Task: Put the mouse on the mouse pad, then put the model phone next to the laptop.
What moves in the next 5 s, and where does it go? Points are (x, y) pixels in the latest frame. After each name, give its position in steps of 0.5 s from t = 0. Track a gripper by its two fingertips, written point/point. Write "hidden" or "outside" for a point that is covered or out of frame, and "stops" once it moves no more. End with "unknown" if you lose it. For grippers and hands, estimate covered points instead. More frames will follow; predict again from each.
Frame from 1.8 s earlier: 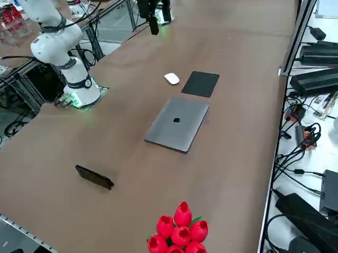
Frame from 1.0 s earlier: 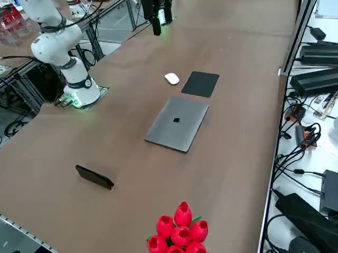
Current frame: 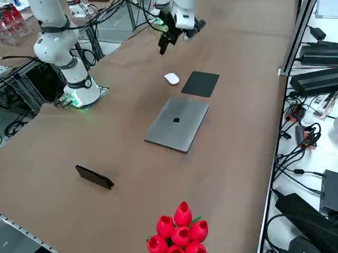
black two-finger gripper: (162, 54)/(173, 44) (167, 65)/(180, 57) (168, 72)/(182, 66) (165, 76)/(178, 70) (164, 79)/(177, 74) (164, 81)/(178, 75) (165, 82)/(178, 76) (165, 83)/(178, 77) (165, 83)/(178, 77) (168, 81)/(180, 75) (170, 78)/(182, 73)

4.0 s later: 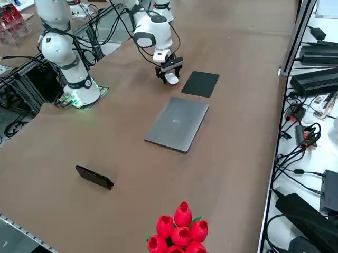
white computer mouse: (172, 79) (174, 76) (175, 74) (182, 71) (194, 66) (197, 74) (199, 79) (201, 81) (202, 83) stops
black two-finger gripper: (165, 83)/(178, 77) (168, 81)/(180, 75) (170, 78)/(182, 73) (178, 76)/(188, 69) (192, 73)/(199, 63) (196, 81)/(200, 71) (199, 86)/(201, 76) (200, 88)/(203, 77) (202, 91)/(204, 78) (196, 87)/(201, 75) (189, 82)/(196, 70)

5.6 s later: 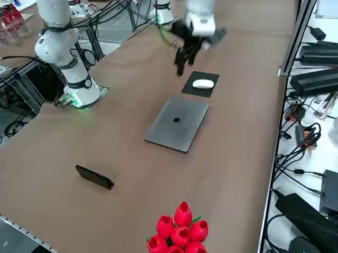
dark green model phone: (95, 177) (95, 177) (95, 177) (95, 177) (95, 177) (95, 177) (96, 176) (103, 171) (110, 165) (129, 155) (153, 144)
black two-finger gripper: (179, 75)/(191, 64) (148, 109)/(158, 98) (117, 143)/(126, 131) (86, 177)/(93, 164) (86, 179)/(93, 167) (86, 181)/(93, 170) (88, 181)/(94, 171) (96, 175)/(101, 167) (104, 169)/(108, 162) (124, 159)/(127, 152) (148, 147)/(149, 140)

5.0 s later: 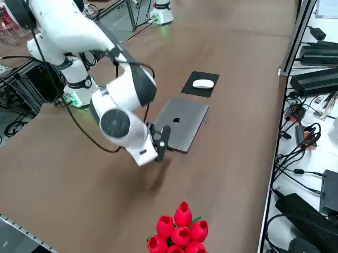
dark green model phone: (153, 144) (153, 148) (154, 151) (154, 154) (153, 156) stops
black two-finger gripper: (148, 147)/(149, 140) (148, 151)/(150, 144) (148, 154)/(150, 147) (146, 156)/(148, 148) (143, 158)/(146, 147) (143, 153)/(147, 140) (151, 126)/(157, 111) (159, 100)/(167, 83) (166, 73)/(176, 55) (169, 45)/(180, 32) (161, 43)/(173, 31)

